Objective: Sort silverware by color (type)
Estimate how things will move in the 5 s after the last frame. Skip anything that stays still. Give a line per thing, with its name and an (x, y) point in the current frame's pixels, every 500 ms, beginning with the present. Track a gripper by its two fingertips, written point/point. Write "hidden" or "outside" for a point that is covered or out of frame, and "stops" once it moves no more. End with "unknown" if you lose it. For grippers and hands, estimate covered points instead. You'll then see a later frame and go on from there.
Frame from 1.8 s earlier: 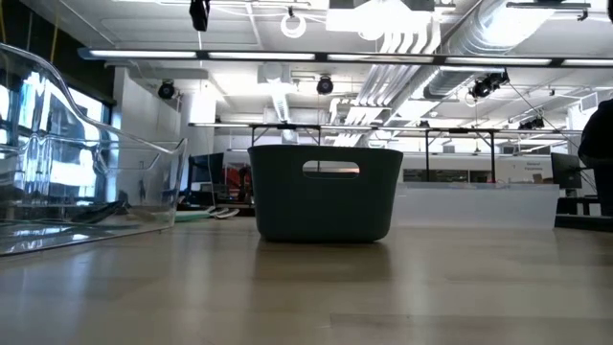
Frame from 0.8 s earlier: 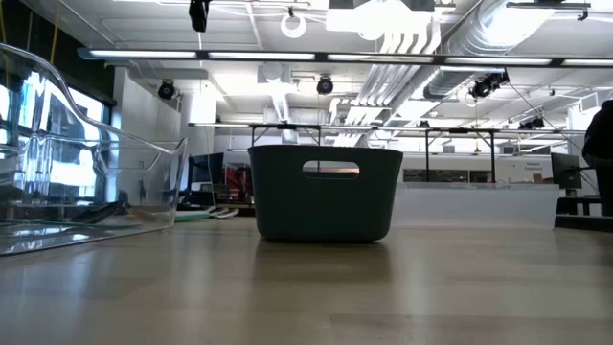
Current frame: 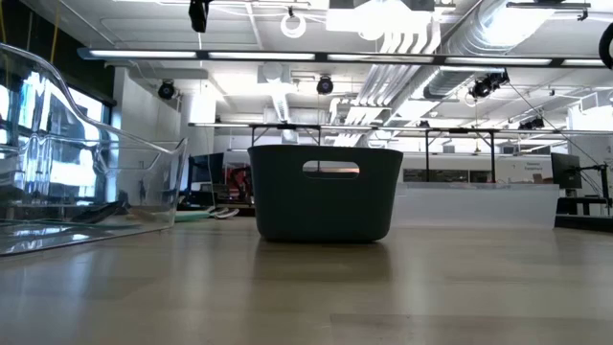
robot's right gripper: outside outside outside outside outside outside outside outside outside (569, 73)/(569, 73) (347, 25)/(347, 25)

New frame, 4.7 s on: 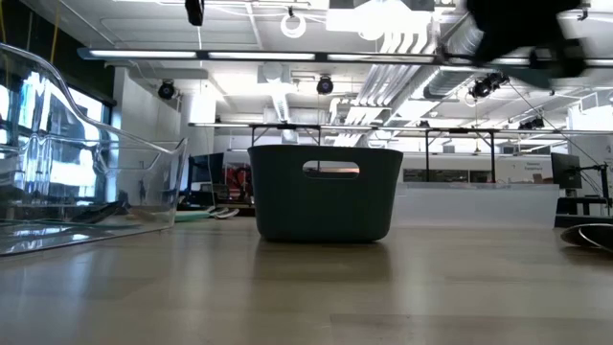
robot's right gripper: (465, 67)/(465, 67) (338, 1)/(338, 1) outside outside outside outside outside outside/(364, 2) outside outside outside

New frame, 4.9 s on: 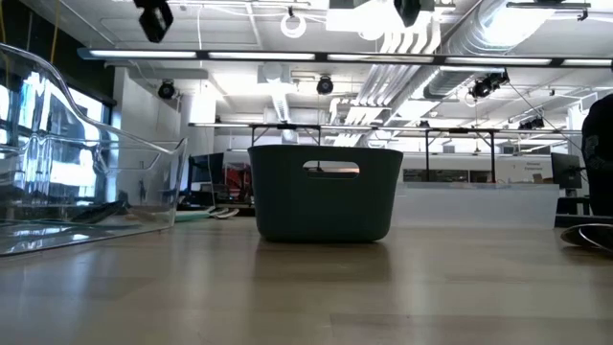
large metal spoon: hidden hidden (116, 119) (108, 157) (99, 194) (88, 211) (77, 215) stops
robot's left gripper: outside (8, 53)/(6, 48) outside outside outside outside (28, 163)/(37, 154) outside outside outside outside
robot's right gripper: outside (364, 6)/(364, 6) (366, 14)/(366, 14) (366, 14)/(366, 14) (367, 16)/(367, 16) (367, 16)/(367, 16) (368, 18)/(368, 18) (366, 9)/(366, 9) outside outside outside

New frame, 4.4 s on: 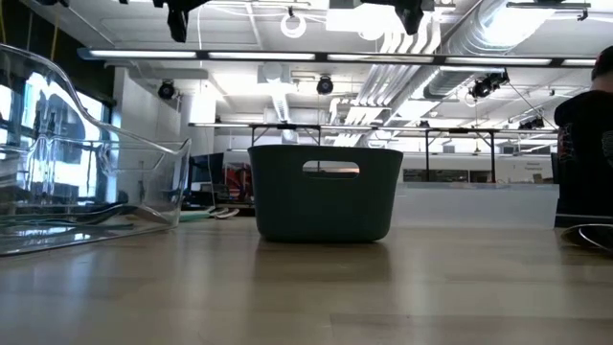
robot's left gripper: outside outside outside outside outside outside (237, 21)/(239, 4) (222, 74)/(232, 60) (175, 172)/(188, 171) (175, 202)/(185, 203) (177, 209)/(187, 210)
robot's right gripper: outside outside outside outside outside outside outside outside (356, 1)/(356, 1) (356, 9)/(356, 9) (356, 12)/(356, 12)

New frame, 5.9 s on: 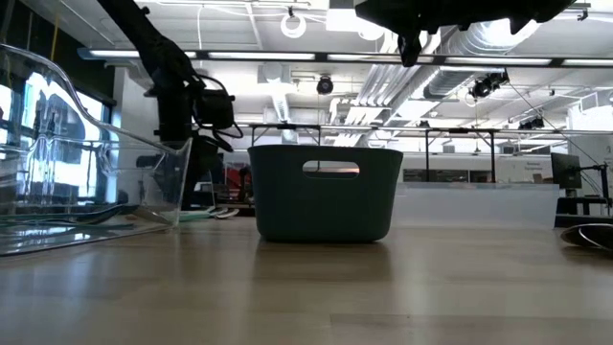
robot's left gripper: (175, 207)/(184, 209) (173, 210)/(183, 212) (177, 210)/(186, 211) (186, 206)/(195, 208) (191, 209)/(195, 209) (193, 205)/(197, 206) (192, 209)/(195, 209) (191, 208)/(198, 209) (188, 210)/(197, 211) (190, 210)/(196, 211) (196, 198)/(200, 199)
robot's right gripper: (356, 14)/(356, 14) (356, 14)/(356, 14) (357, 19)/(357, 19) (357, 20)/(357, 20) (357, 22)/(357, 22) (358, 26)/(358, 26) (358, 26)/(358, 26) (358, 26)/(358, 26) (358, 33)/(358, 33) (359, 37)/(359, 37) (359, 42)/(359, 42)

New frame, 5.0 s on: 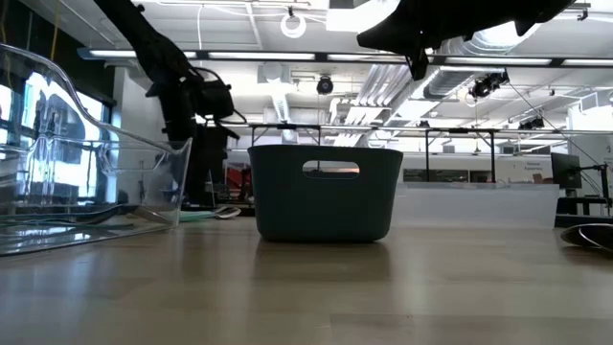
beige spoon: (203, 212) (203, 212) (203, 212) (203, 212) (204, 212) (204, 212) (205, 212) (201, 196) (201, 191) (206, 194) (218, 212)
robot's left gripper: (196, 198)/(200, 199) (175, 208)/(179, 209) (164, 210)/(168, 211) (159, 214)/(164, 215) (165, 210)/(169, 211) (165, 214)/(169, 215) (167, 213)/(168, 213) (177, 185)/(177, 185) (225, 168)/(225, 168) (231, 191)/(231, 191) (241, 216)/(241, 216)

